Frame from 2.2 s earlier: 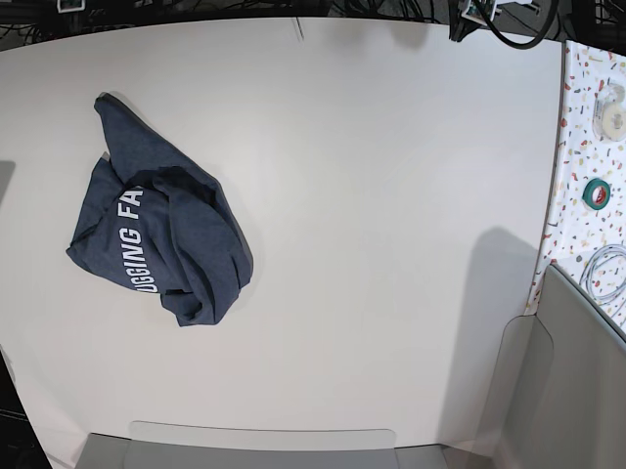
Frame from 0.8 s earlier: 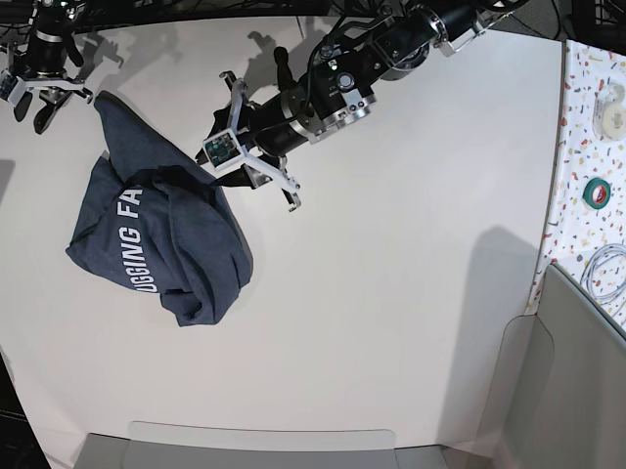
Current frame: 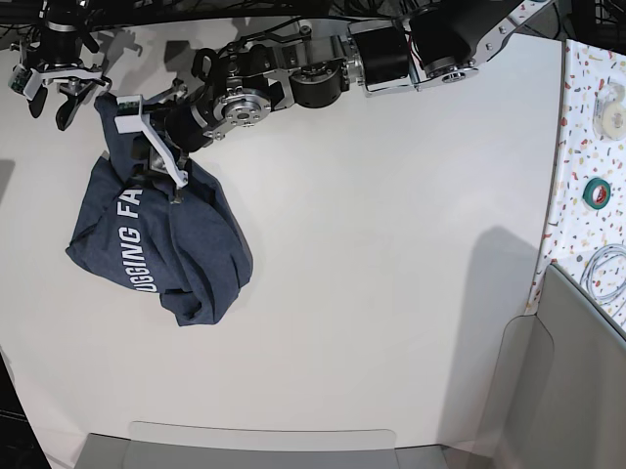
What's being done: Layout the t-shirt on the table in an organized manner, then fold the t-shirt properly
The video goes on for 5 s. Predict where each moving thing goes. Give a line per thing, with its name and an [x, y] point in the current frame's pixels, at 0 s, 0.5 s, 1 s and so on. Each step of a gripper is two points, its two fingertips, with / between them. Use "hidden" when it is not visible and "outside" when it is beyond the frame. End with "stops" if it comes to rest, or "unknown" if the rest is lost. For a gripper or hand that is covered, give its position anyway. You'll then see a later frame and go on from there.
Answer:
navy blue t-shirt: [161, 223] [161, 223] [161, 223] [161, 224] [162, 226] [163, 231] [159, 247] [160, 253] [166, 258] stops
robot's left gripper: [139, 181]/[139, 163] [151, 182]/[154, 165] [150, 205]/[154, 189] [150, 209]/[153, 193] [151, 227]/[154, 211] [182, 225]/[183, 223] [170, 312]/[170, 310] [185, 349]/[184, 347] [265, 410]/[255, 405] [331, 338]/[310, 339] [263, 231]/[262, 231]
robot's right gripper: [68, 121]/[46, 109] [67, 125]/[45, 113] [68, 125]/[46, 113] [69, 125]/[46, 113] [69, 125]/[47, 113] [71, 122]/[50, 110] [72, 121]/[50, 109] [97, 123]/[75, 111] [104, 129]/[82, 117] [106, 176]/[82, 164] [91, 242]/[91, 242]

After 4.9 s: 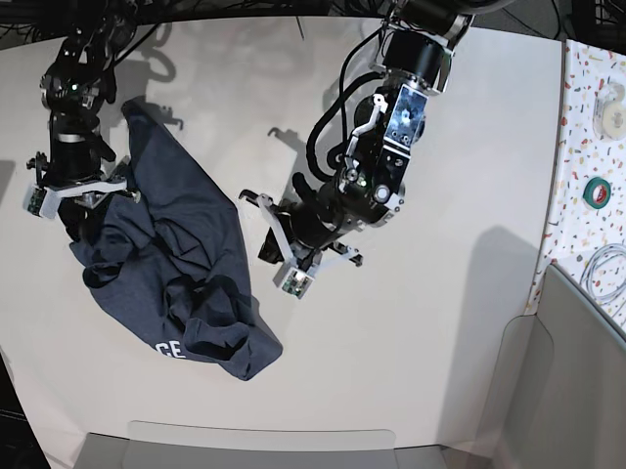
robot's left gripper: [263, 257]/[262, 256] [230, 163]/[229, 162] [219, 138]/[219, 137] [219, 139]/[218, 138] [218, 139]/[217, 138] [229, 129]/[228, 129] [233, 114]/[232, 113] [246, 133]/[245, 132] [237, 143]/[236, 142] [237, 141]/[237, 140] [238, 137]/[237, 136]
robot's right gripper: [97, 234]/[86, 230] [129, 258]/[112, 256] [143, 256]/[118, 255] [163, 264]/[138, 265] [162, 270]/[161, 270] [87, 346]/[86, 345] [124, 365]/[99, 361] [114, 344]/[65, 338] [95, 254]/[80, 251] [111, 237]/[80, 232] [121, 241]/[90, 239]

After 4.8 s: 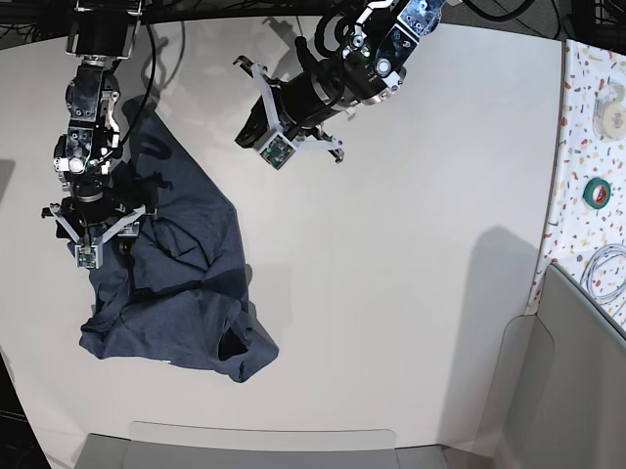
navy blue t-shirt: [166, 264] [165, 264] [151, 257] [107, 221] [102, 214] [99, 209] [96, 204] [90, 191] [86, 181] [85, 177] [85, 176]
robot's left gripper: [237, 137]/[237, 136] [237, 137]/[237, 136] [235, 145]/[234, 145] [241, 140]/[241, 140] [256, 130]/[255, 129] [290, 117]/[271, 106] [276, 109]/[259, 96] [246, 136]/[230, 125] [205, 143]/[196, 137] [185, 133]/[185, 132] [174, 124]/[173, 122]
robot's right gripper: [127, 242]/[96, 240] [119, 239]/[92, 238] [37, 254]/[36, 254] outside outside [23, 174]/outside [62, 180]/[33, 171] [30, 140]/[29, 140] [51, 133]/[50, 133] [58, 119]/[57, 119] [61, 117]/[60, 117]

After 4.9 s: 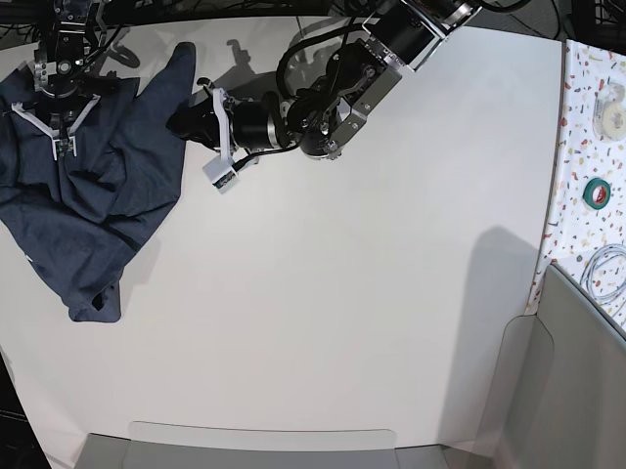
navy blue t-shirt: [85, 176] [85, 176] [84, 177] [88, 179] [95, 188] [164, 201] [212, 196] [241, 192] stops
robot's left gripper: [168, 125]/[167, 123] [142, 111]/[140, 109] [138, 87]/[136, 85] [194, 138]/[192, 137] [236, 158]/[234, 157] [339, 204]/[337, 203] [414, 208]/[411, 207] [422, 199]/[419, 198] stops
robot's right gripper: [61, 117]/[60, 117] [61, 117]/[60, 118] [61, 117]/[60, 117] [61, 117]/[60, 117] [64, 124]/[63, 124] [77, 135]/[76, 135] [90, 138]/[89, 139] [117, 170]/[90, 179] [223, 215]/[191, 241] [246, 216]/[223, 245] [211, 242]/[210, 243]

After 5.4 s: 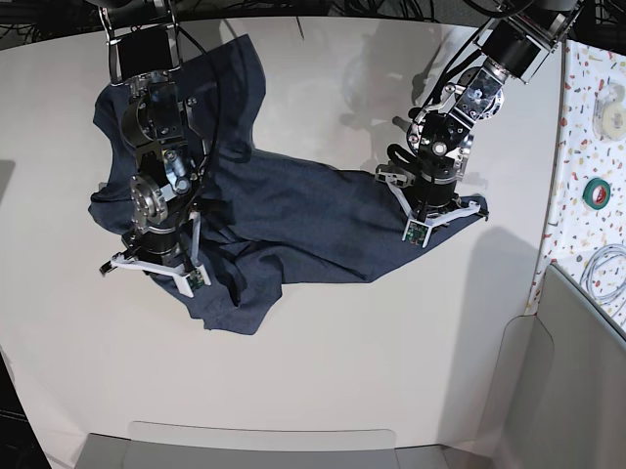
navy blue t-shirt: [237, 194] [227, 203] [218, 212] [213, 217] [213, 217] [213, 217] [213, 217] [212, 217] [196, 203] [175, 182] [167, 171]
robot's left gripper: [418, 197]/[416, 196] [418, 195]/[416, 194] [418, 189]/[416, 188] [418, 185]/[416, 184] [419, 179]/[416, 178] [418, 175]/[416, 174] [418, 173]/[416, 172] [413, 168]/[410, 167] [401, 154]/[399, 153] [379, 109]/[377, 108] [378, 138]/[366, 133]
robot's right gripper: [149, 258]/[149, 258] [115, 299]/[114, 300] [101, 370]/[100, 371] [89, 363]/[44, 372] [78, 356]/[28, 346] [84, 310]/[36, 294] [158, 175]/[138, 176] [159, 148]/[159, 148] [117, 128]/[117, 128] [88, 113]/[88, 113] [64, 120]/[63, 120]

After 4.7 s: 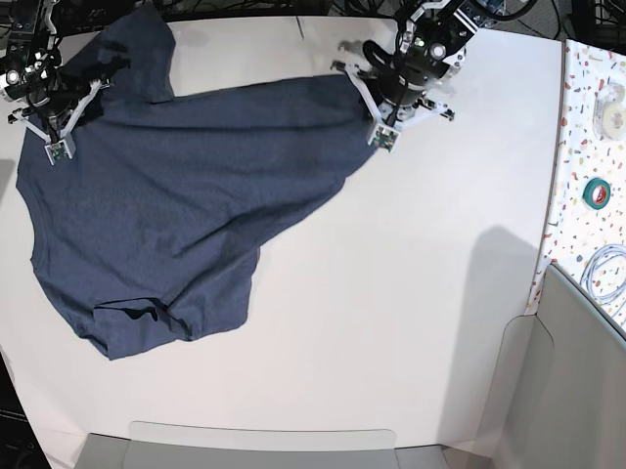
navy blue t-shirt: [167, 175] [167, 169] [167, 169] [167, 169] [167, 169] [166, 168] [164, 169] [161, 173] [163, 178] [176, 191] [184, 198]
robot's left gripper: [366, 92]/[364, 91] [392, 174]/[375, 168] [367, 236]/[350, 232] [331, 234]/[315, 232] [277, 211]/[261, 204] [262, 202]/[246, 196] [246, 203]/[231, 196] [245, 231]/[229, 226] [238, 234]/[237, 234] [306, 275]/[306, 275] [363, 306]/[362, 306]
robot's right gripper: [82, 108]/[82, 108] [72, 133]/[72, 133] [153, 152]/[153, 152] [138, 130]/[138, 130] [139, 130]/[139, 130] [139, 132]/[139, 132] [141, 133]/[141, 133] [142, 134]/[142, 134] [142, 134]/[142, 134] [145, 141]/[145, 141] [145, 140]/[145, 140]

